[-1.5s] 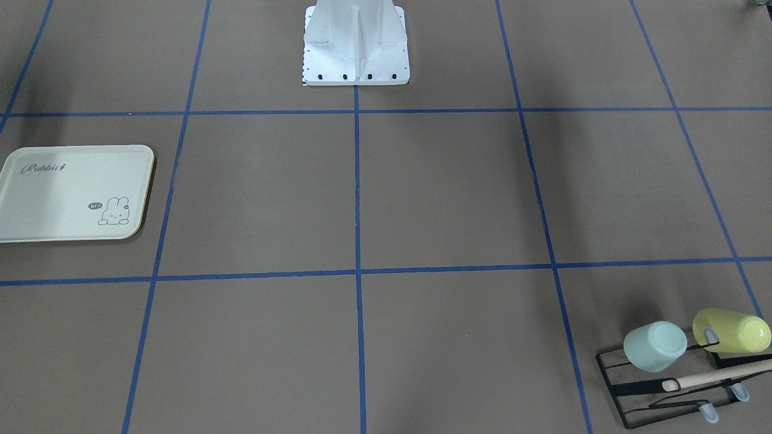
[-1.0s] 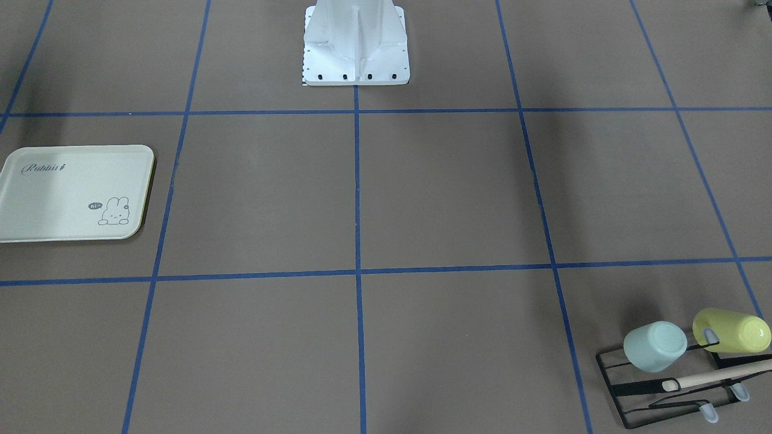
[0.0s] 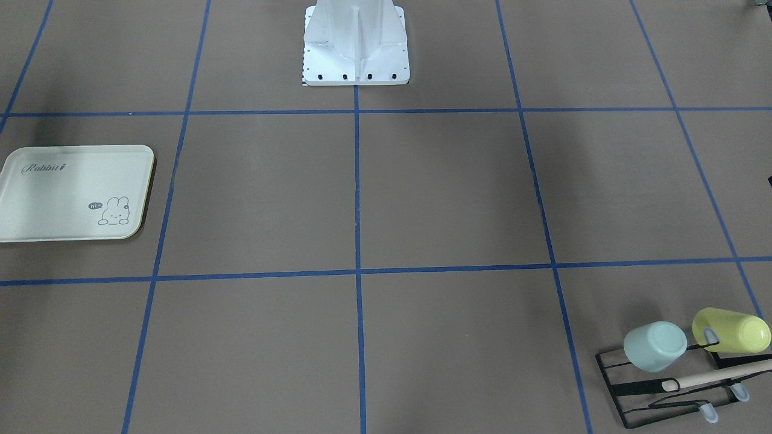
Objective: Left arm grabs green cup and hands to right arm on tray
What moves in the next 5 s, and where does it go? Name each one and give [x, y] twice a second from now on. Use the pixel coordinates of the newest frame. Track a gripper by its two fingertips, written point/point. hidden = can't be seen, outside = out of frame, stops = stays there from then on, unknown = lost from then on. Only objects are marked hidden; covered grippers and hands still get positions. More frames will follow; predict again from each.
pale green cup: [655, 346] [655, 346] [655, 346] [655, 346] [655, 346] [655, 346] [655, 346] [653, 346] [655, 345] [659, 326] [665, 302]
robot's left gripper: outside outside/[771, 232] outside/[714, 303] [739, 339]/[678, 347] [705, 342]/[647, 350] [691, 344]/[635, 349] [691, 344]/[634, 349] [688, 346]/[640, 351] [688, 342]/[648, 346] [702, 335]/[661, 338] [731, 318]/[688, 321]

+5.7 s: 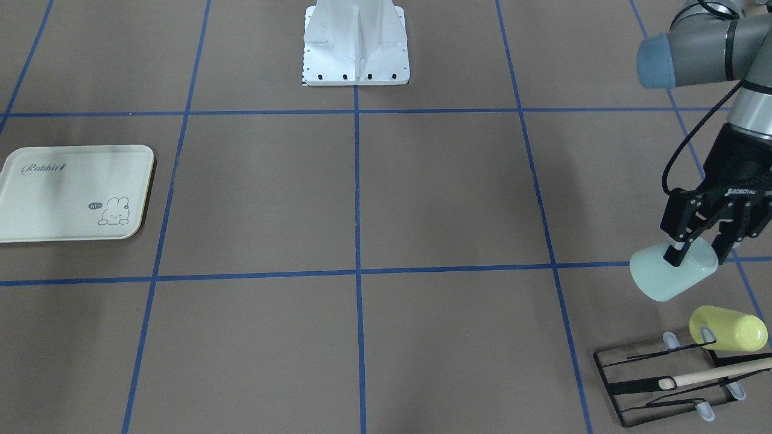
pale green cup: [673, 269] [619, 236] [564, 203] [507, 155] [449, 105] [401, 65] [399, 65] [393, 63] [386, 61] [381, 60] [379, 59]
robot's left gripper: [714, 263]/[675, 264] [686, 238]/[654, 238] [602, 203]/[580, 197] [501, 158]/[484, 147] [437, 106]/[423, 90] [423, 79]/[417, 63] [421, 81]/[417, 66] [416, 83]/[412, 70] [410, 81]/[405, 68] [402, 76]/[396, 63] [401, 75]/[394, 61]
robot's right gripper: outside [25, 199]/outside [105, 182]/[66, 198] [178, 141]/[154, 166] [231, 80]/[221, 117] [256, 22]/[260, 69] outside/[290, 46] outside/[322, 45] outside/[334, 49] [344, 7]/[345, 54] [351, 7]/[350, 53]

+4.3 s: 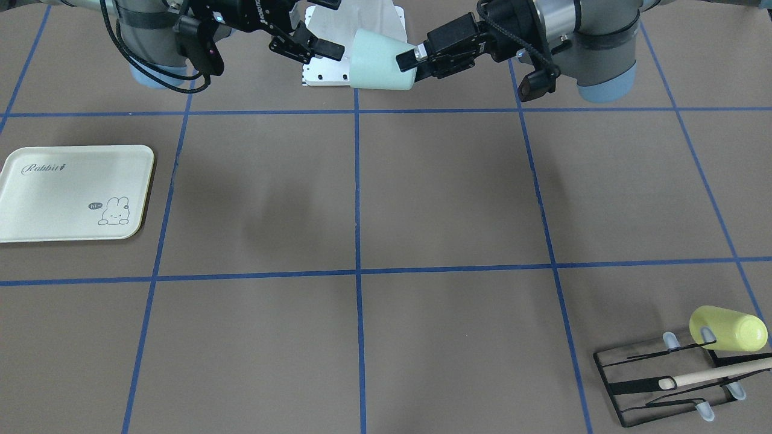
pale green cup: [382, 60] [380, 59] [378, 58] [376, 55] [374, 53] [371, 54] [367, 55] [347, 63] [286, 103] [224, 144] [162, 183]
robot's left gripper: [404, 77]/[398, 64] [401, 75]/[395, 62] [400, 74]/[394, 61] [398, 71]/[391, 57] [398, 68]/[391, 53] [396, 67]/[390, 52] [396, 67]/[387, 43] [409, 76]/[400, 49] [422, 87]/[414, 63] [442, 117]/[424, 94] [488, 142]/[464, 118]
robot's right gripper: [339, 4]/[341, 52] [349, 9]/[349, 55] [355, 5]/[354, 51] [364, 18]/[362, 48] [367, 26]/[364, 49] [367, 32]/[366, 47] [364, 41]/[364, 43] [349, 42]/[349, 44] [307, 87]/[307, 88] [242, 144]/[241, 144] [173, 178]/[172, 179]

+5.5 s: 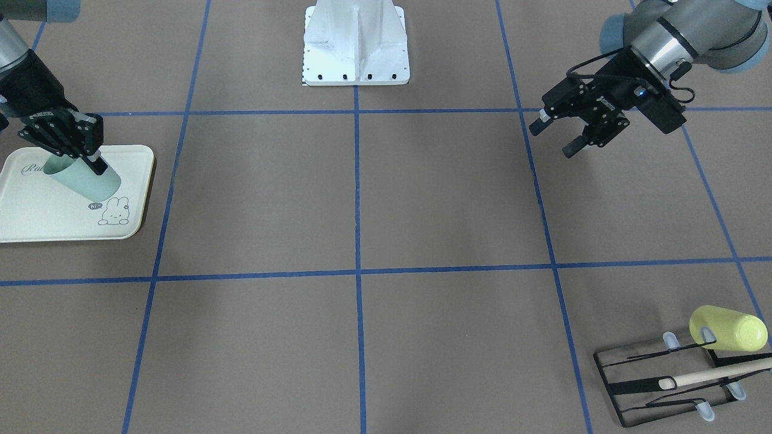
pale green cup: [83, 175] [61, 173] [39, 170] [29, 171] [59, 180] [83, 188] stops
robot's left gripper: [563, 155]/[532, 133] [660, 169]/[618, 152] [747, 158]/[698, 147] outside/[728, 142] outside/[729, 142] outside/[729, 143] outside/[729, 143] outside/[730, 143] outside/[759, 144] outside outside
robot's right gripper: [105, 171]/[103, 171] [51, 165]/[48, 165] [34, 156]/[32, 157] [51, 167]/[49, 167] [95, 180]/[93, 181] [106, 183]/[98, 184] [97, 170]/[53, 174] [25, 153]/outside outside outside outside

